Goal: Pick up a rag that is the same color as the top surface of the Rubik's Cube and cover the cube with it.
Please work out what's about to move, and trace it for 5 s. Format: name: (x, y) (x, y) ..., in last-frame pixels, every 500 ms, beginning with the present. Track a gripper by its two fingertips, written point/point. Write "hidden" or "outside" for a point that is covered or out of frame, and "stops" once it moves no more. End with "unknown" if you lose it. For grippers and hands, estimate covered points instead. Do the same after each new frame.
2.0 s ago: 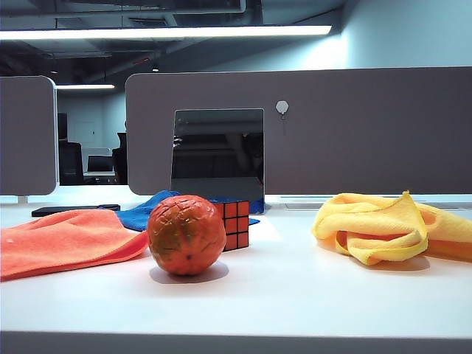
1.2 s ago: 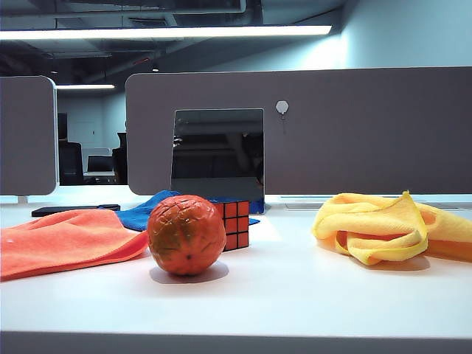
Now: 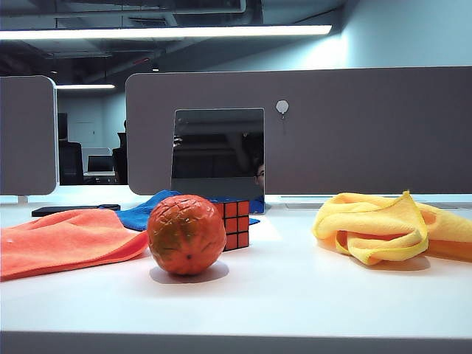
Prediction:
blue rag: (176, 212) (176, 212) (176, 212) (176, 212) (176, 212) (176, 212) (176, 212) (175, 211) (174, 209) (164, 191) (144, 191)
orange rag: (66, 243) (66, 243) (66, 243) (66, 243) (66, 243) (66, 243) (66, 243) (65, 243) (65, 242) (87, 223) (87, 222)
robot's left gripper: outside outside outside outside (13, 31)/(14, 31) (64, 57)/(65, 56) (106, 119)/(131, 116) (102, 184)/(138, 181) (128, 216)/(129, 216) (144, 158)/(145, 157) (136, 158)/(137, 157)
robot's right gripper: outside outside outside outside (372, 24)/(372, 24) (350, 40)/(350, 40) (326, 44)/(326, 44) (315, 56)/(315, 56) (316, 59)/(316, 59) (318, 63)/(318, 63) (318, 63)/(318, 63)

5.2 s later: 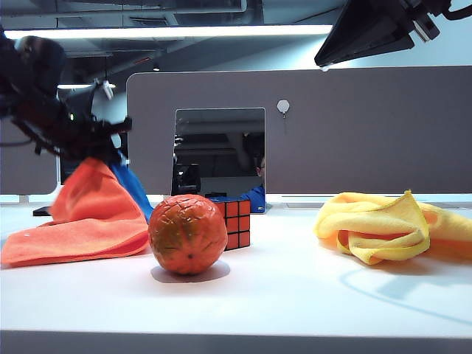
blue rag: (136, 192) (134, 183) (142, 165) (178, 149) (220, 162) (231, 172) (238, 183) (250, 193) (256, 207) (257, 213) (253, 215)
orange rag: (86, 223) (81, 230) (78, 234) stops
robot's left gripper: (120, 158)/(121, 158) (116, 143)/(117, 143) (127, 132)/(128, 132) (159, 78)/(160, 78) (240, 92)/(241, 91) (246, 103)/(247, 102) (259, 123)/(261, 122) (268, 129)/(270, 128) (248, 150)/(308, 125) (282, 103)/(341, 63) (259, 56)/(309, 20)
robot's right gripper: (317, 62)/(317, 62) (317, 61)/(317, 61) (317, 61)/(317, 61) (316, 57)/(316, 57) (328, 8)/(328, 8) outside outside outside outside outside outside

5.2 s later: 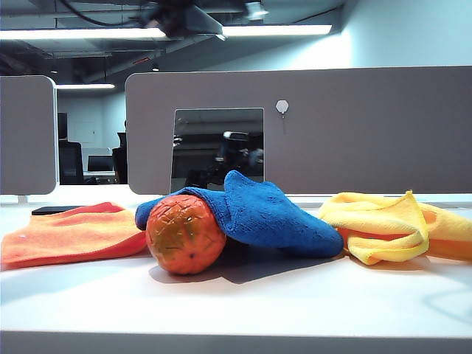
robot's left gripper: (223, 31)/(251, 13) (143, 9)/(144, 8) outside outside (29, 17)/(30, 16) outside outside outside outside outside outside

